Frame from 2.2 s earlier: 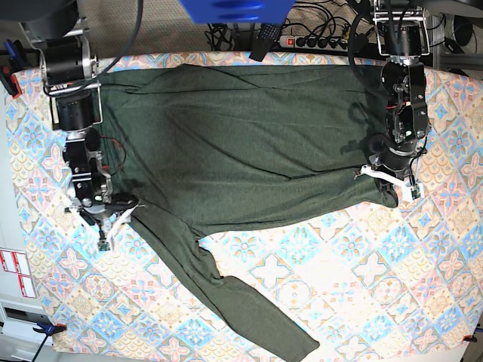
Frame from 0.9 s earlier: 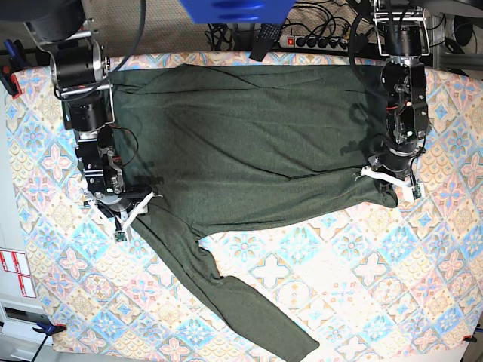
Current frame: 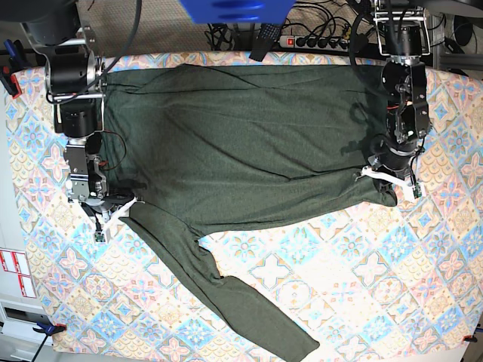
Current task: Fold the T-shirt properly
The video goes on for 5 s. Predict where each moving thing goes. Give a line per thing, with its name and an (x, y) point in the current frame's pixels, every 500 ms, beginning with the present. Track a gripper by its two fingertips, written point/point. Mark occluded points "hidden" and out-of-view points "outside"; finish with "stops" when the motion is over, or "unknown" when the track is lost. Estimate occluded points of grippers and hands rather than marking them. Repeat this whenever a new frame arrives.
dark green long-sleeved T-shirt: (234, 163) (233, 160) (231, 158) (229, 155) (222, 146) (218, 140) stops
robot's left gripper: (376, 186)/(374, 186) (375, 180)/(374, 180) (375, 180)/(374, 180) (395, 168)/(394, 168) (399, 156)/(397, 156) (397, 144)/(395, 144) (384, 138)/(383, 138) (378, 123)/(376, 123) (403, 119)/(382, 124) (411, 133)/(392, 142) (407, 132)/(388, 141)
robot's right gripper: (125, 202)/(110, 201) (127, 200)/(126, 200) (118, 210)/(117, 211) (110, 181)/(109, 181) (103, 155)/(102, 155) (92, 134)/(91, 135) (92, 134)/(91, 134) (93, 118)/(92, 119) (94, 129)/(84, 131) (123, 200)/(112, 203) (141, 210)/(131, 213)

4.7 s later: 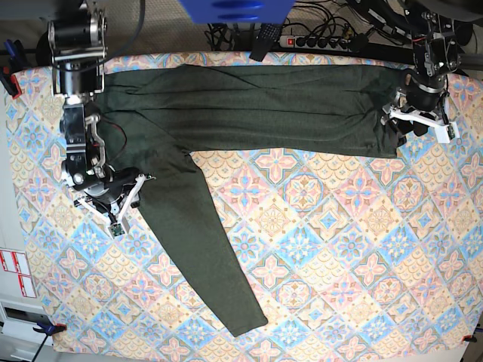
dark green long-sleeved T-shirt: (216, 137) (216, 137) (216, 137) (218, 135) (221, 132) (223, 129) (223, 127) stops
robot's left gripper: (408, 133)/(389, 141) (407, 132)/(388, 141) (407, 132)/(388, 141) (407, 132)/(388, 140) (407, 131)/(387, 139) (407, 132)/(388, 140) (401, 137)/(381, 144) (363, 181)/(341, 186) (294, 217)/(273, 223) (253, 203)/(232, 208) (230, 201)/(210, 202)
robot's right gripper: (134, 194)/(124, 197) (142, 205)/(133, 208) (158, 200)/(149, 202) (160, 199)/(158, 199) (160, 192)/(159, 192) (173, 137)/(172, 137) (202, 86)/(201, 86) (195, 88)/(191, 93) (175, 115)/(168, 123) stops

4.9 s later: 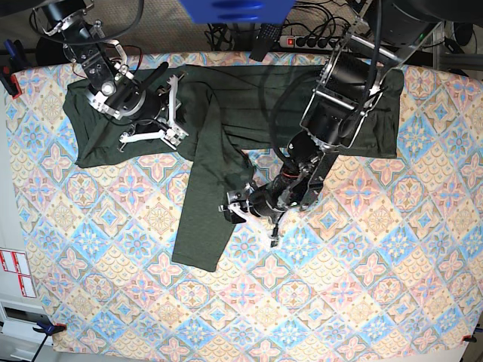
dark green long-sleeved T-shirt: (223, 124) (223, 123) (231, 119) (232, 114) (232, 113) stops
robot's left gripper: (235, 201)/(214, 204) (219, 195)/(218, 195) (277, 190)/(275, 190) (319, 150)/(317, 150) (325, 104)/(323, 104) (344, 134)/(319, 134) (340, 157)/(318, 163) (322, 164)/(302, 170) (313, 164)/(312, 164) (387, 132)/(386, 132) (405, 126)/(394, 129)

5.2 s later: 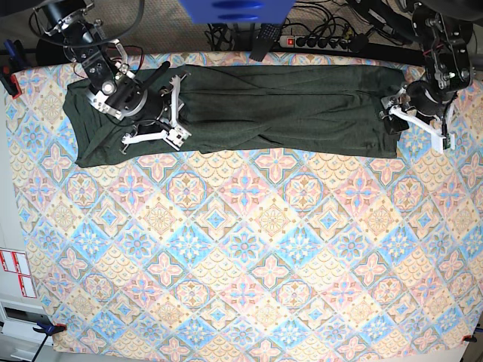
dark green long-sleeved T-shirt: (230, 111) (230, 111) (230, 111) (230, 111) (240, 115) (260, 122) (251, 119) (242, 117) (239, 116) stops
robot's left gripper: (411, 119)/(385, 126) (420, 118)/(396, 127) (388, 113)/(363, 119) (358, 108)/(355, 109) (398, 140)/(394, 141) (412, 153)/(409, 154) (354, 141)/(350, 142) (312, 138)/(308, 139) (289, 128)/(284, 128) (361, 139)/(334, 142) (379, 120)/(354, 125)
robot's right gripper: (178, 118)/(171, 126) (178, 117)/(171, 125) (177, 119)/(170, 126) (177, 120)/(170, 127) (177, 119)/(170, 126) (177, 118)/(170, 126) (164, 129)/(156, 136) stops

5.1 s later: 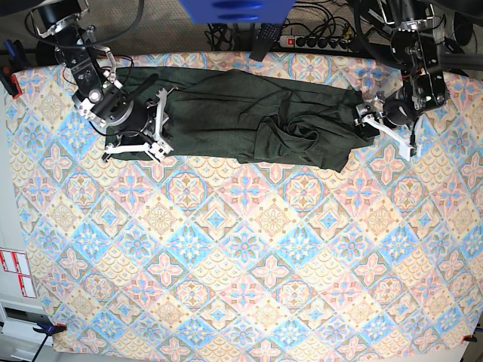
dark green long-sleeved T-shirt: (235, 117) (230, 116) (226, 116) stops
robot's left gripper: (380, 121)/(356, 127) (351, 121)/(341, 122) (325, 121)/(324, 121) (271, 102)/(270, 102) (252, 90)/(249, 89) (305, 116)/(289, 111) (264, 148)/(249, 145) (259, 145)/(245, 141) (296, 121)/(288, 119) (255, 107)/(246, 106) (257, 113)/(249, 110)
robot's right gripper: (162, 131)/(155, 138) (163, 130)/(155, 137) (163, 131)/(155, 139) (156, 136)/(148, 143) (154, 136)/(146, 143) (154, 137)/(146, 143) (154, 137)/(146, 143) (154, 134)/(147, 140) (154, 135)/(147, 141) (154, 135)/(147, 142) (126, 135)/(118, 140)

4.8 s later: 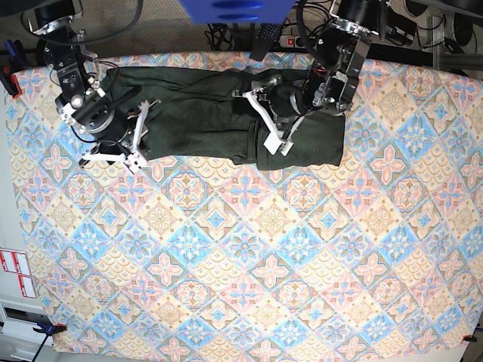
dark green long-sleeved T-shirt: (225, 116) (225, 116) (225, 116) (225, 116) (226, 116) (226, 116) (224, 117) (217, 120) (215, 123) (218, 126) (220, 128)
robot's left gripper: (239, 105)/(231, 103) (303, 125)/(295, 124) (313, 124)/(304, 123) (313, 125)/(304, 124) (313, 125)/(304, 124) (313, 125)/(304, 123) (313, 125)/(304, 123) (313, 126)/(304, 125) (325, 133)/(316, 133) (324, 132)/(316, 131) (326, 130)/(317, 129)
robot's right gripper: (143, 141)/(135, 148) (116, 126)/(102, 134) (125, 126)/(101, 134) (113, 117)/(91, 124) (123, 105)/(101, 110) (144, 102)/(124, 108) (165, 101)/(145, 108) (153, 110)/(151, 111) (122, 141)/(120, 141) (110, 153)/(107, 153) (185, 143)/(183, 144)

